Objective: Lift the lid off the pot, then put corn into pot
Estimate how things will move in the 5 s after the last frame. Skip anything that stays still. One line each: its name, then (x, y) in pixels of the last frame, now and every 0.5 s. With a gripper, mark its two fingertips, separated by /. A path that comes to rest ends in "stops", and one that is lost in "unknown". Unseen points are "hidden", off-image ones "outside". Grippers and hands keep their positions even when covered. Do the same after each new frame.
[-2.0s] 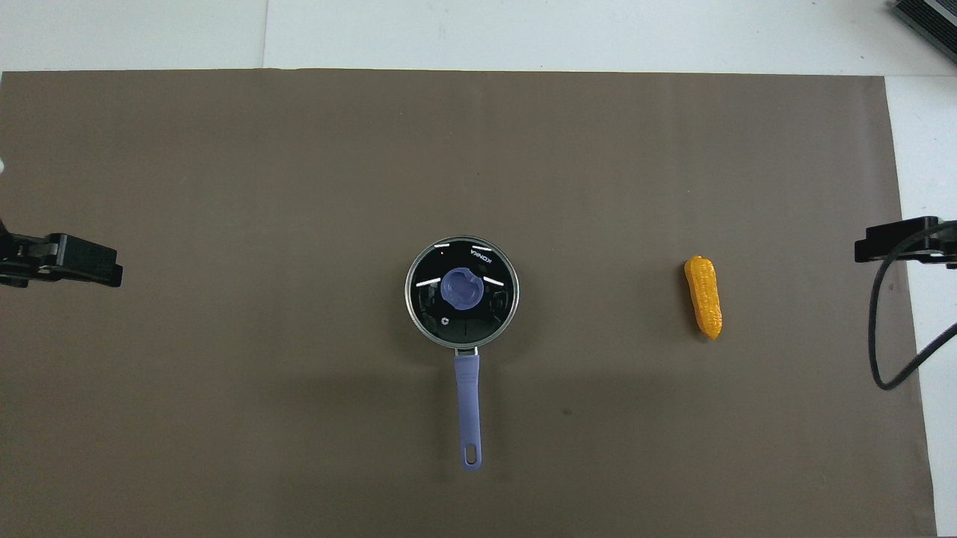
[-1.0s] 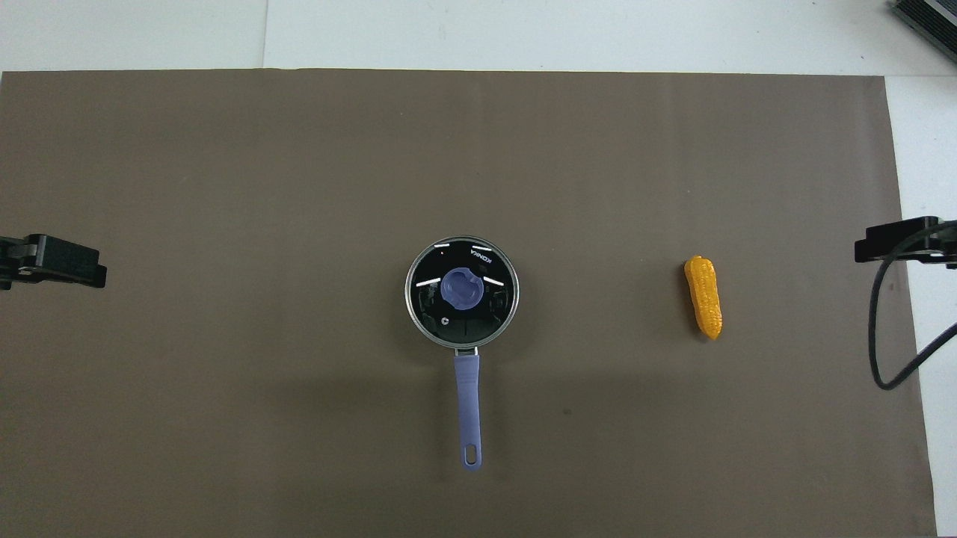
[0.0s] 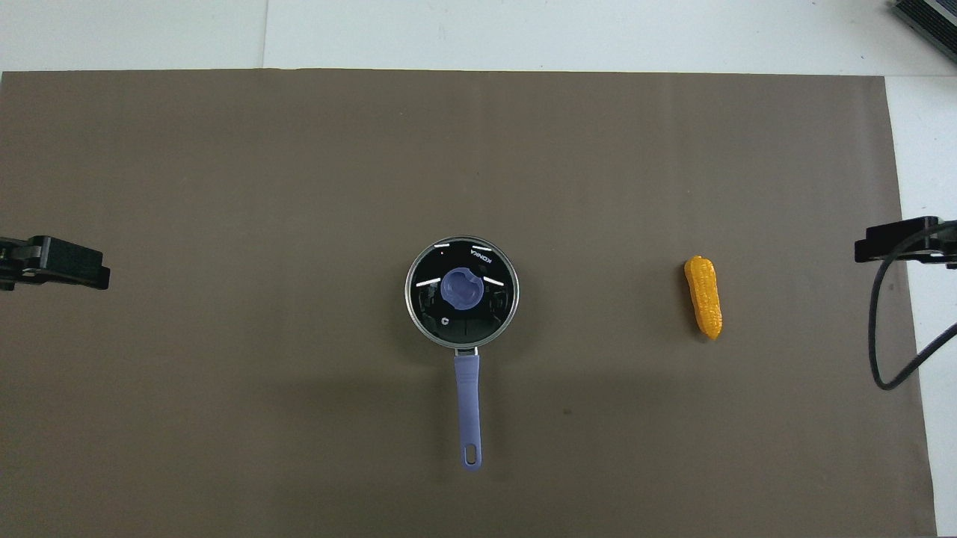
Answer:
glass lid with blue knob: (462, 291) (462, 291) (462, 291) (462, 291) (462, 291) (462, 291) (462, 291) (455, 283) (444, 273) (350, 278) (268, 296)
robot's left gripper: (98, 277)/(8, 280) (166, 282)/(79, 275) (318, 281)/(240, 271) (417, 282)/(350, 277) (497, 279)/(437, 277) (499, 278)/(441, 279) (492, 287)/(434, 289) (480, 282)/(443, 285) (453, 266)/(412, 270) (340, 267)/(295, 267) (270, 294)/(228, 292)

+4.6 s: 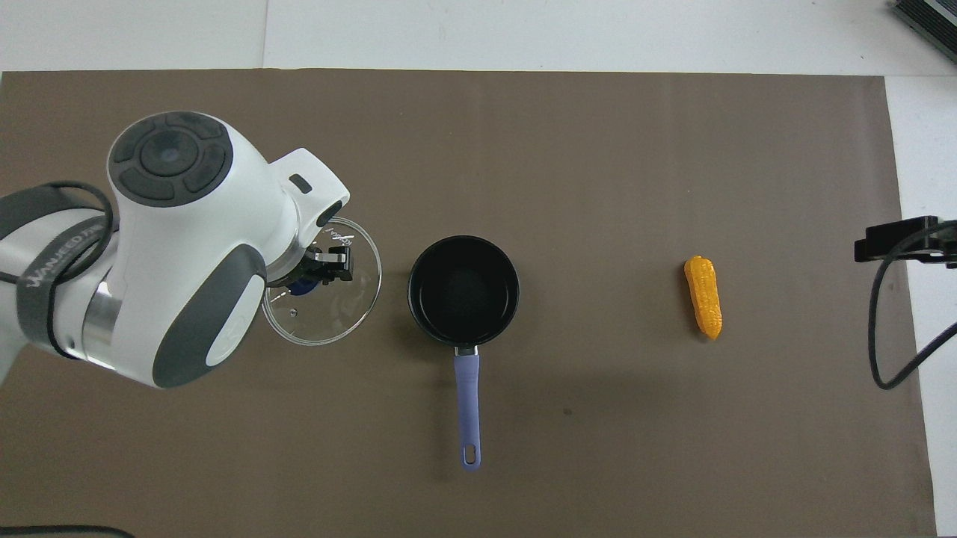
glass lid with blue knob: (321, 281) (247, 301) (214, 303) stops
yellow corn cob: (703, 296) (703, 296) (703, 296) (703, 296) (703, 296) (703, 296) (703, 296) (718, 267) (663, 235) (610, 224) (579, 224)
robot's left gripper: (321, 276)/(277, 277) (248, 297)/(208, 294) (212, 303)/(177, 298) (216, 287)/(159, 279) (182, 248)/(115, 247) (113, 237)/(29, 240) (91, 253)/(2, 257) stops
robot's right gripper: (943, 255)/(858, 249) (943, 255)/(858, 249) (915, 251)/(832, 247) (775, 233)/(713, 236) (727, 254)/(673, 257) (720, 278)/(669, 281) (712, 284)/(687, 286) (720, 258)/(698, 259) (680, 222)/(654, 221) (563, 223)/(537, 219) (498, 253)/(472, 250)

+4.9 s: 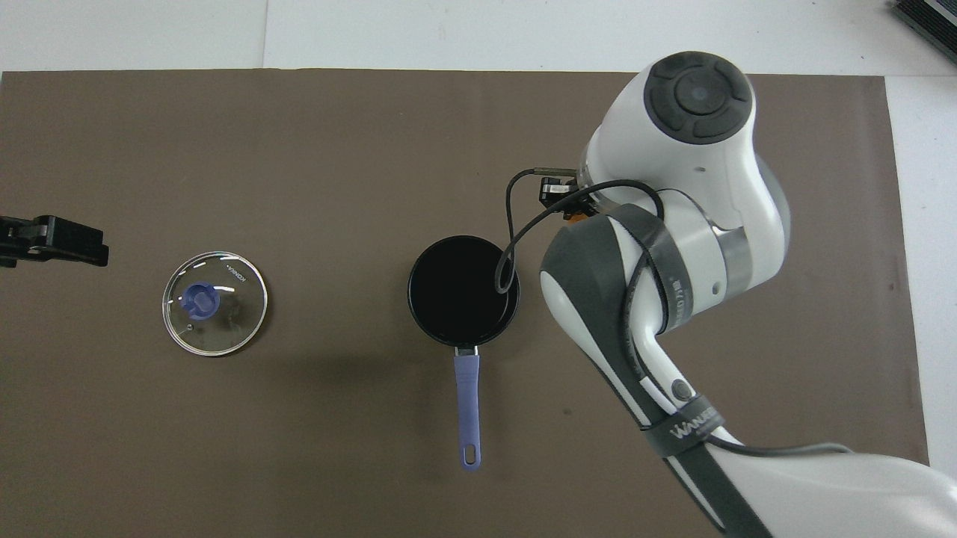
yellow corn cob: (579, 224) hidden hidden (447, 291) stops
robot's right gripper: (504, 252)/(478, 248) (477, 265)/(454, 262) (474, 284)/(451, 282) (474, 285)/(445, 281) (491, 278)/(440, 270) (593, 221)/(531, 206) (727, 222)/(655, 212) (849, 239)/(767, 234) (913, 254)/(829, 244) (913, 259)/(828, 257) (930, 257)/(842, 256)

